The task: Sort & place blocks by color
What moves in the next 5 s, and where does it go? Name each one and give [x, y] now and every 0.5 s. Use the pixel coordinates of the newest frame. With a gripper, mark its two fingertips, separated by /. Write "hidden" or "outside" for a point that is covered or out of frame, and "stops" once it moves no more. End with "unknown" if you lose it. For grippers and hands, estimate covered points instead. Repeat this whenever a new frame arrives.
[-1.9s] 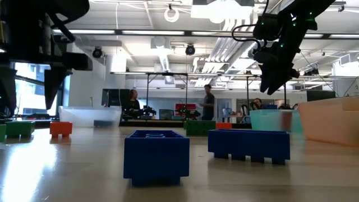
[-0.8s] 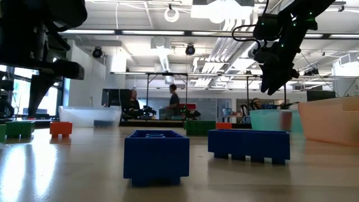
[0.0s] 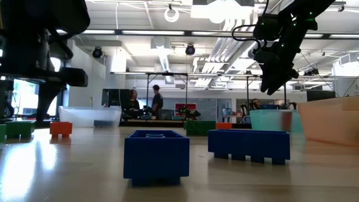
green block: [20, 130] [20, 130] [24, 128] [55, 87] [87, 45] [115, 10] [127, 2] [139, 1] [146, 2] [147, 4] [148, 10]
robot's left gripper: [13, 127]/[49, 126] [13, 137]/[48, 136] [27, 133]/[40, 133] [55, 96]/[64, 91] [91, 57]/[96, 49] [124, 16]/[124, 6] [135, 3]/outside [151, 5]/outside [153, 7]/outside [153, 8]/outside [156, 18]/[154, 6]
robot's right gripper: [263, 93]/[268, 95] [263, 92]/[268, 95] [261, 91]/[267, 95] [232, 65]/[237, 75] [208, 14]/[208, 28] outside outside outside outside/[157, 1] outside/[149, 9] outside/[146, 7]

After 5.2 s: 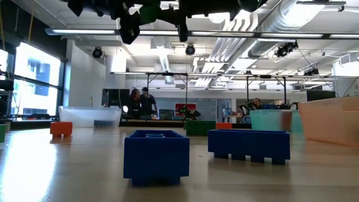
green block: [149, 12] [164, 44] [209, 71] [273, 65] [314, 64] [329, 62] [339, 71] [346, 89] [351, 115] [353, 133] [353, 136]
robot's left gripper: [156, 21]/[154, 7] [151, 35]/[150, 19] stops
robot's right gripper: [145, 1]/[146, 11] [157, 38]/[160, 47] [196, 66]/[200, 73] [258, 65]/[262, 69] [297, 69]/[305, 68] [308, 66]/[318, 65] [318, 74]/[329, 72] [329, 95]/[340, 90] [333, 104]/[351, 96] [325, 96]/[346, 87] [272, 71]/[288, 70]

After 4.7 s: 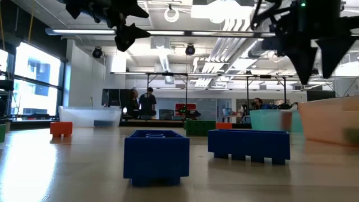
red block: [223, 127] [223, 127] [223, 127] [223, 127] [223, 127] [223, 127] [223, 127] [225, 126] [227, 126] [224, 102] [235, 84]
robot's left gripper: [151, 35]/[149, 19] [150, 38]/[150, 23] [147, 49]/[150, 37] [145, 52]/[149, 40] [144, 53]/[148, 43] [142, 55]/[147, 45] [141, 57]/[146, 47] [141, 57]/[146, 47] [141, 58]/[145, 48] [139, 57]/[143, 54] [138, 55]/[142, 55]
robot's right gripper: [303, 83]/[322, 78] [250, 67]/[266, 68] [213, 68]/[222, 71] [209, 67]/[212, 67] [204, 72]/[206, 72] [215, 92]/[212, 93] [221, 113]/[215, 113] [224, 129]/[217, 127] [230, 128]/[228, 128] [226, 104]/[226, 104] [234, 85]/[236, 84]

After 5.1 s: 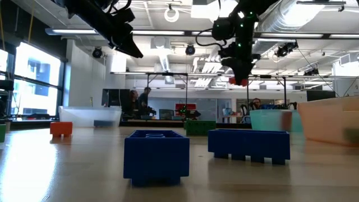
red block: [238, 81] [254, 90] [270, 99] [286, 108] [285, 116] [284, 120] stops
robot's left gripper: [138, 55]/[142, 56] [137, 56]/[141, 56] [137, 56]/[142, 55] [133, 64]/[140, 59] [125, 70]/[127, 64] [112, 65]/[103, 55] [81, 37]/[51, 24] [21, 26]/outside outside outside outside
robot's right gripper: [240, 84]/[243, 83] [270, 98]/[274, 95] [283, 108]/[287, 106] [285, 112]/[289, 110] [284, 113]/[292, 109] [275, 99]/[282, 97] [252, 77]/[261, 77] [243, 71]/[253, 72] [241, 69]/[251, 70] stops

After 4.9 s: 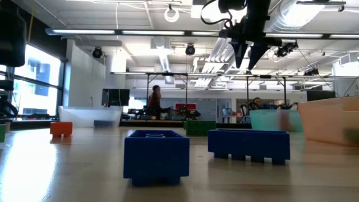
blue block: hidden hidden hidden [65, 45] [89, 47] [107, 62] [104, 86] [103, 103] [103, 119] [102, 123] [102, 123]
robot's left gripper: outside outside outside [47, 69]/[22, 64] [103, 52]/[96, 50] [112, 65]/[111, 65] [101, 86]/[104, 87] [99, 104]/[103, 105] [97, 107]/[103, 108] [97, 100]/[105, 102] [100, 84]/[107, 83]
robot's right gripper: [239, 68]/[249, 70] [238, 68]/[248, 70] [236, 64]/[246, 66] [233, 58]/[243, 62] [222, 52]/[231, 58] [214, 48]/[224, 56] [211, 51]/[222, 58] [209, 52]/[221, 60] [210, 46]/[215, 57] [206, 73]/[209, 81] [203, 102]/[207, 106]

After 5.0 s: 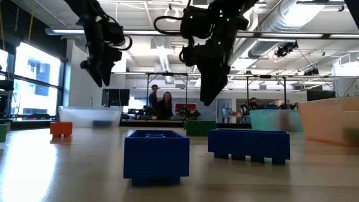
green block: [201, 128] [201, 128] [202, 128] [212, 118] [251, 103] [282, 78] [314, 79] [349, 98] [355, 120] [355, 125] [355, 125]
robot's left gripper: [100, 84]/[107, 83] [95, 65]/[101, 63] [93, 58]/[99, 55] [92, 57]/[96, 53] [97, 53]/[99, 48] [98, 51]/[101, 44] [98, 50]/[102, 42] [94, 47]/[103, 38] [88, 37]/[91, 25] [66, 20]/outside [33, 5]/outside
robot's right gripper: [203, 102]/[207, 106] [200, 123]/[204, 124] [204, 134]/[207, 134] [213, 124]/[215, 125] [256, 110]/[258, 110] [280, 80]/[282, 80] [317, 78]/[319, 79] outside outside [357, 93]/[356, 99] [302, 42]/[308, 54]

